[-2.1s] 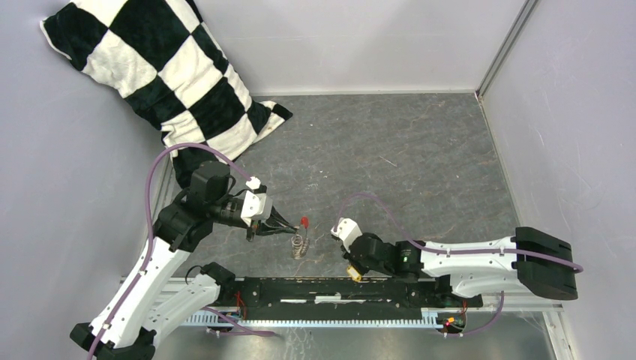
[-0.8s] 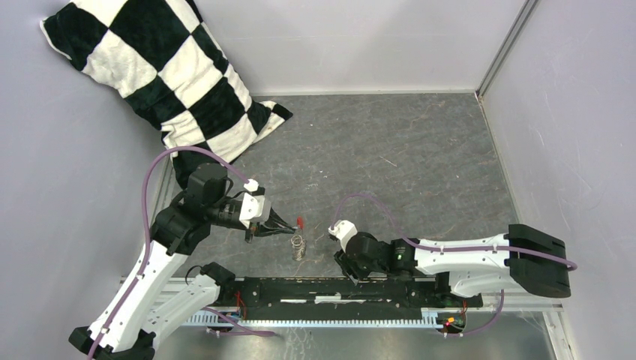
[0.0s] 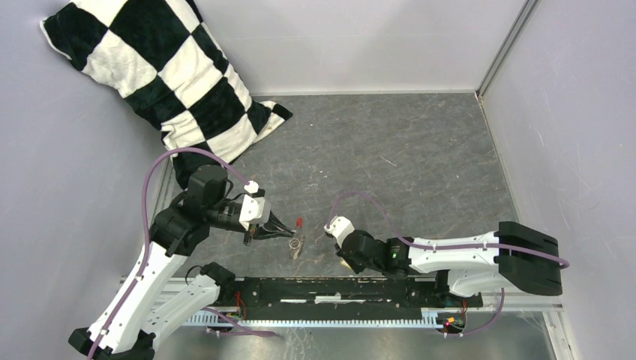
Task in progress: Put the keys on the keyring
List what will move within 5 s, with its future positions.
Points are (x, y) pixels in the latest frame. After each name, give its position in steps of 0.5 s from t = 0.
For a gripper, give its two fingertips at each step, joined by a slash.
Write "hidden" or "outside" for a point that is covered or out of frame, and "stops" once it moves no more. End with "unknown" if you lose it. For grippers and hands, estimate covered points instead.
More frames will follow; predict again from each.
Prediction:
metal keyring with small rings: (296, 246) (299, 246) (305, 243) (317, 226) (318, 225) (317, 224) (313, 223) (315, 222) (317, 216) stops
red-tagged key: (299, 225) (301, 224) (308, 221) (319, 204) (322, 203) (323, 202) (322, 201) (326, 201) (327, 192) (326, 189) (320, 190)
yellow-tagged key: (345, 264) (340, 239) (338, 217) (336, 203) (332, 203) (329, 204) (327, 200) (327, 198) (325, 198) (325, 195) (322, 193)
robot's left gripper: (294, 234)/(294, 234) (294, 233)/(294, 233) (303, 229)/(303, 229) (317, 213)/(317, 213) (319, 207)/(319, 207) (316, 209)/(316, 209) (310, 209)/(310, 209) (315, 206)/(315, 206) (318, 202)/(318, 202) stops
robot's right gripper: (346, 256)/(346, 255) (344, 228)/(344, 228) (337, 213)/(337, 213) (338, 199)/(338, 199) (334, 201)/(334, 201) (330, 201)/(330, 201) (331, 193)/(331, 193) (332, 194)/(332, 194) (328, 198)/(328, 198) (329, 194)/(329, 194) (325, 191)/(325, 191)

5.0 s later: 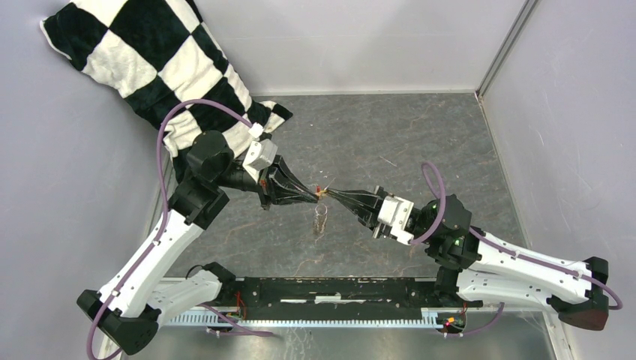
metal keyring with small rings: (321, 216) (321, 214) (323, 210) (325, 209) (324, 204) (321, 205) (320, 205) (317, 202) (318, 203) (318, 204) (318, 209)
robot's right gripper: (325, 191)/(325, 191) (328, 190)/(328, 190) (330, 190)/(330, 190) (324, 186)/(324, 186) (327, 186)/(327, 186) (327, 186)/(327, 186) (329, 179)/(329, 179) (328, 180)/(328, 180) (326, 181)/(326, 181) (325, 181)/(325, 181) (321, 187)/(321, 187)

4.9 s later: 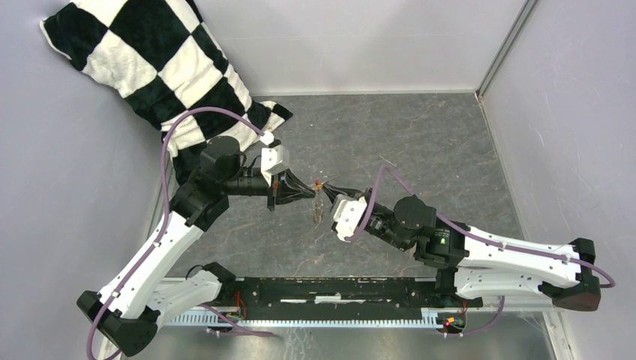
metal keyring with small rings: (318, 209) (317, 212) (313, 219) (312, 222) (312, 222) (313, 220) (313, 221) (312, 221) (310, 222) (312, 224) (316, 226)
yellow-tagged key: (320, 187) (317, 190) (314, 196) (311, 196) (307, 191) (313, 196) (312, 199) (309, 201) hidden (309, 205) (314, 204)
robot's left gripper: (315, 194)/(315, 194) (314, 199)/(314, 199) (312, 206)/(312, 206) (310, 209)/(310, 209) (312, 210)/(312, 210) (311, 207)/(311, 207) (311, 207)/(311, 207) (309, 206)/(309, 206) (308, 207)/(308, 207) (307, 207)/(307, 209) (302, 210)/(302, 217)
robot's right gripper: (322, 186)/(322, 186) (318, 190)/(318, 190) (313, 196)/(313, 196) (309, 198)/(309, 198) (300, 202)/(301, 197) (306, 203)/(308, 190) (318, 203)/(320, 188) (311, 208)/(311, 199) (308, 209)/(308, 203) (310, 205)/(310, 205) (314, 209)/(314, 209)

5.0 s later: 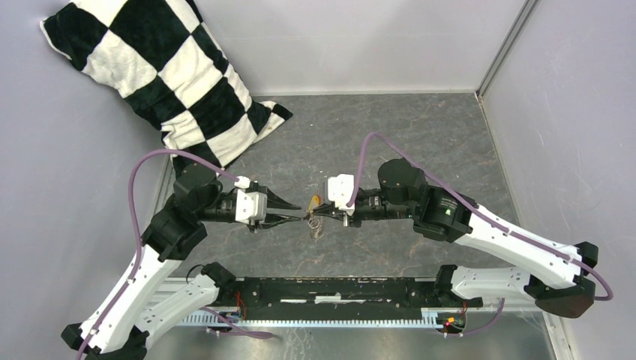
metal keyring with small rings: (316, 226) (313, 232) (309, 233) (306, 234) (306, 230) (303, 225) (306, 225) (308, 226) (310, 227) (309, 224) (307, 223)
red-tagged key: hidden hidden hidden (296, 212) (295, 211) hidden hidden hidden hidden hidden (318, 209)
yellow-tagged key: (314, 204) (308, 210) (308, 211) (302, 213) (302, 206) (301, 200) (305, 199) (307, 201) (309, 201) (311, 199) (309, 205)
robot's right gripper: (314, 211)/(314, 211) (309, 217)/(309, 217) (308, 218)/(308, 218) (305, 216)/(305, 216) (301, 210)/(301, 210) (302, 203)/(302, 203) (305, 203)/(305, 203) (308, 206)/(308, 206) (307, 207)/(307, 207) (306, 206)/(306, 206) (304, 200)/(304, 194)

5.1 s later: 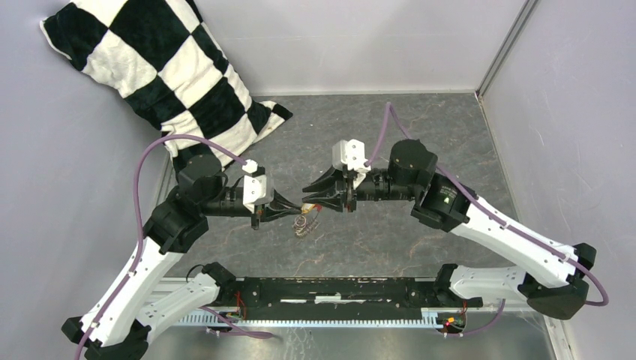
red-tagged key: (318, 209) hidden hidden hidden hidden hidden hidden hidden (309, 213) (324, 220) (306, 216)
yellow-tagged key: (309, 207) (306, 206) (303, 207) (303, 203) (305, 202) (309, 201) (307, 200) (307, 200) (304, 195) (300, 195) (304, 203)
robot's left gripper: (302, 210)/(302, 210) (301, 210)/(301, 210) (301, 210)/(301, 210) (300, 201)/(300, 220) (299, 193)/(301, 224) (295, 185)/(298, 218) (302, 195)/(302, 213) (303, 202)/(303, 210) (304, 205)/(304, 205) (302, 207)/(302, 207) (301, 212)/(301, 212)
robot's right gripper: (303, 198)/(303, 190) (306, 212)/(305, 204) (302, 208)/(302, 208) (302, 209)/(302, 209) (304, 207)/(304, 207) (309, 206)/(309, 206) (307, 204)/(307, 204) (305, 203)/(305, 203) stops

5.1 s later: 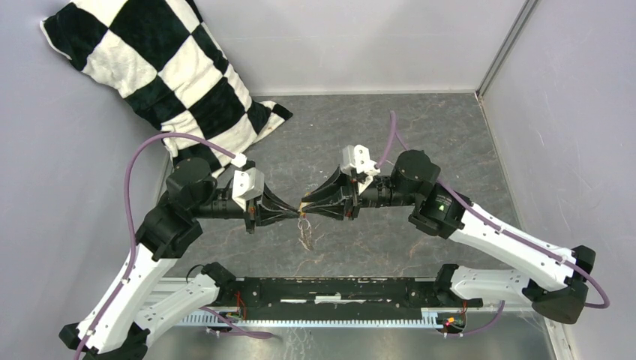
red-tagged key: (303, 216) hidden hidden hidden (320, 218) (308, 215) hidden hidden hidden (297, 202) (290, 211)
robot's left gripper: (301, 213)/(301, 213) (299, 217)/(299, 217) (300, 217)/(300, 217) (301, 216)/(301, 216) (299, 200)/(301, 229) (296, 198)/(298, 234) (293, 197)/(296, 233) (292, 196)/(296, 232) (290, 197)/(294, 233) (289, 206)/(291, 233) (293, 203)/(294, 224)

